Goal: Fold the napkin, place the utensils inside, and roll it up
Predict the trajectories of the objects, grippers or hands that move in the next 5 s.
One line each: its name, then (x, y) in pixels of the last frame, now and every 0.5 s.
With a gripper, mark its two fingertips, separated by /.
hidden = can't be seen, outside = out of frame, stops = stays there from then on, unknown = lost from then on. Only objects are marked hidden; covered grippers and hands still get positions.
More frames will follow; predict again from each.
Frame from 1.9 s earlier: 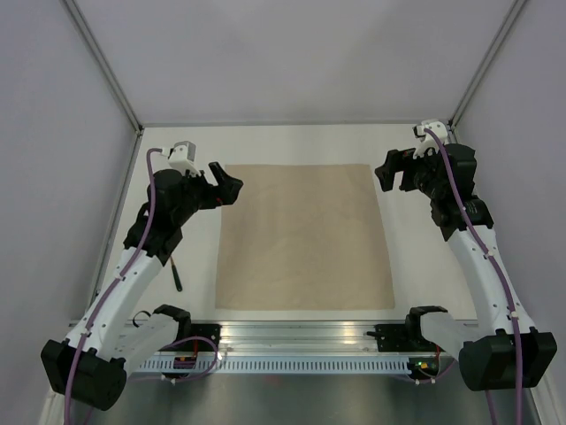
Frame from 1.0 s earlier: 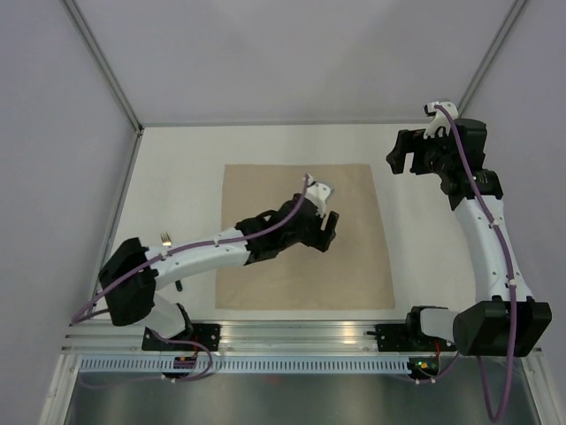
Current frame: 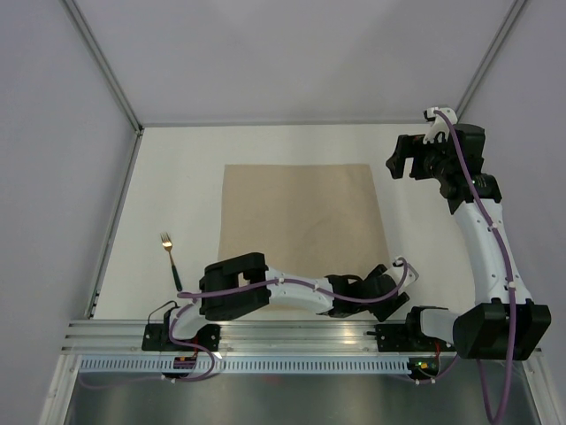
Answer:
beige cloth napkin: (303, 237) (303, 237) (303, 237) (304, 239) (298, 235) (289, 229) (281, 224) (278, 221) (276, 218) stops
robot's left gripper: (381, 289)/(394, 306) (384, 291)/(395, 306) (387, 295)/(392, 302) (385, 297)/(385, 297) (363, 256)/(363, 256) (311, 216)/(311, 216) (281, 196)/(281, 196) (264, 176)/(264, 176) (253, 174)/(253, 174) (250, 167)/(250, 167) (246, 166)/(246, 166)
robot's right gripper: (389, 162)/(419, 158) (389, 162)/(419, 159) (389, 163)/(418, 160) (389, 164)/(418, 160) (387, 165)/(416, 161) (384, 167)/(412, 163) (382, 167)/(410, 164) stops

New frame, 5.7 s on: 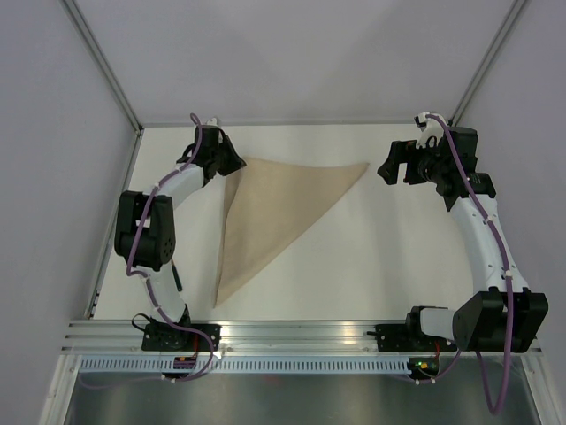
robot's left gripper: (244, 164)/(244, 164) (243, 162)/(243, 162) (242, 163)/(242, 163) (242, 168)/(242, 168) (240, 165)/(240, 165) (231, 164)/(241, 159) (197, 190)/(210, 181) (171, 243)/(184, 231) (164, 262)/(176, 249) (173, 261)/(180, 253) (177, 252)/(181, 247)
robot's right gripper: (380, 170)/(407, 166) (380, 170)/(407, 167) (380, 171)/(406, 168) (379, 171)/(406, 168) (379, 171)/(406, 168) (378, 172)/(404, 168) (371, 180)/(395, 174) (364, 191)/(385, 185) stops

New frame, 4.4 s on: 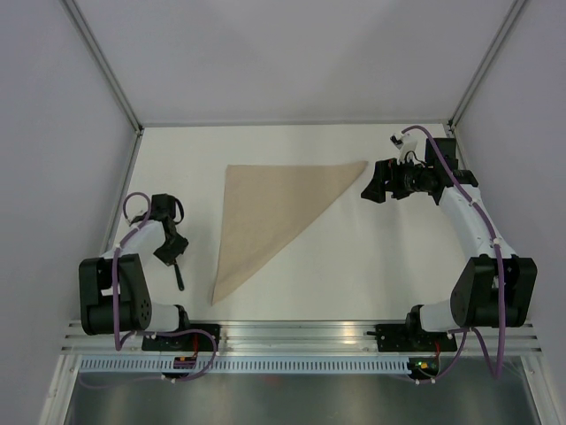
gold fork with dark handle: (175, 261) (179, 259) (184, 248) (187, 237) (187, 237) (187, 237) (189, 235) (190, 230) (221, 193) (283, 206) (296, 218)
robot's left gripper: (172, 262)/(180, 254) (176, 254)/(181, 248) (179, 239)/(181, 238) (178, 230)/(187, 221) (183, 246)/(193, 237) (186, 247)/(194, 240) (190, 243)/(193, 240) (192, 236)/(192, 236) (226, 193)/(226, 193) (285, 211)/(285, 211) (294, 223)/(294, 223)
robot's right gripper: (363, 194)/(383, 188) (362, 195)/(382, 188) (362, 194)/(382, 188) (365, 194)/(386, 188) (370, 186)/(393, 177) (371, 186)/(394, 177) (371, 186)/(394, 177) (371, 186)/(394, 178) (372, 188)/(394, 181) (374, 183)/(398, 177) (375, 183)/(399, 177)

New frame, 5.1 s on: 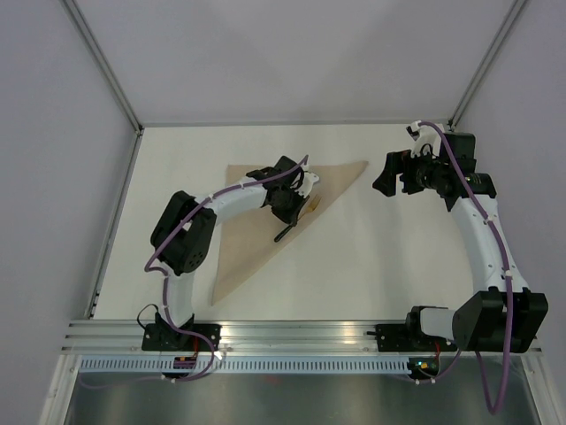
robot's left gripper: (295, 224)/(295, 224) (296, 228)/(296, 228) (297, 227)/(297, 227) (296, 227)/(297, 228) (294, 224)/(302, 230) (293, 202)/(306, 210) (206, 155)/(227, 157) (192, 184)/(212, 183) (186, 188)/(206, 187) stops
robot's right gripper: (375, 184)/(399, 177) (375, 185)/(399, 179) (375, 185)/(399, 179) (375, 185)/(399, 179) (375, 187)/(399, 181) (367, 191)/(391, 184) (285, 234)/(298, 214) (240, 306)/(241, 286) (223, 310)/(223, 292) (227, 313)/(224, 298) (222, 310)/(218, 296)

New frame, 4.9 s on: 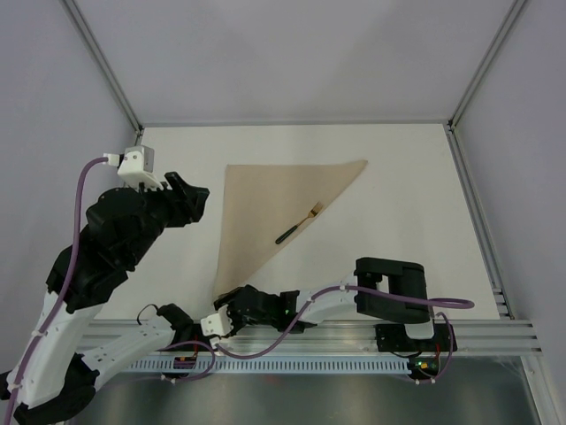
beige cloth napkin: (272, 213) (272, 213) (272, 213) (272, 213) (273, 211) (279, 204) (286, 197) stops
robot's left gripper: (187, 191)/(208, 189) (190, 191)/(211, 188) (191, 193)/(212, 190) (192, 193)/(213, 191) (194, 194)/(215, 192) (199, 191)/(221, 190) (207, 189)/(228, 189) (212, 191)/(233, 191) (217, 193)/(237, 193) stops
robot's right gripper: (222, 310)/(219, 296) (218, 309)/(215, 296) (215, 303)/(214, 299) (214, 298)/(214, 298) (211, 261)/(211, 261) (260, 205)/(260, 205) (302, 197)/(302, 197) (315, 198)/(315, 198) (318, 198)/(318, 198) (316, 204)/(323, 197) (332, 169)/(345, 162)

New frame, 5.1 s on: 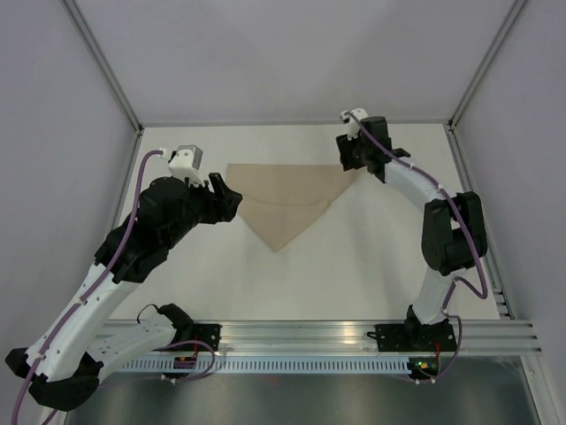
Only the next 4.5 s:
beige cloth napkin: (287, 196) (287, 196) (287, 196) (287, 196) (287, 196) (282, 196) (275, 199) stops
robot's left gripper: (219, 194)/(240, 195) (225, 196)/(246, 197) (226, 197)/(247, 198) (227, 200)/(248, 201) (227, 204)/(248, 205) stops
robot's right gripper: (342, 160)/(356, 155) (359, 172)/(374, 174) (362, 164)/(373, 170) (361, 164)/(367, 168) (362, 164)/(362, 164) (329, 150)/(329, 150) (291, 198)/(291, 198) (281, 223)/(281, 223) (276, 227)/(276, 227) (276, 235)/(278, 228)

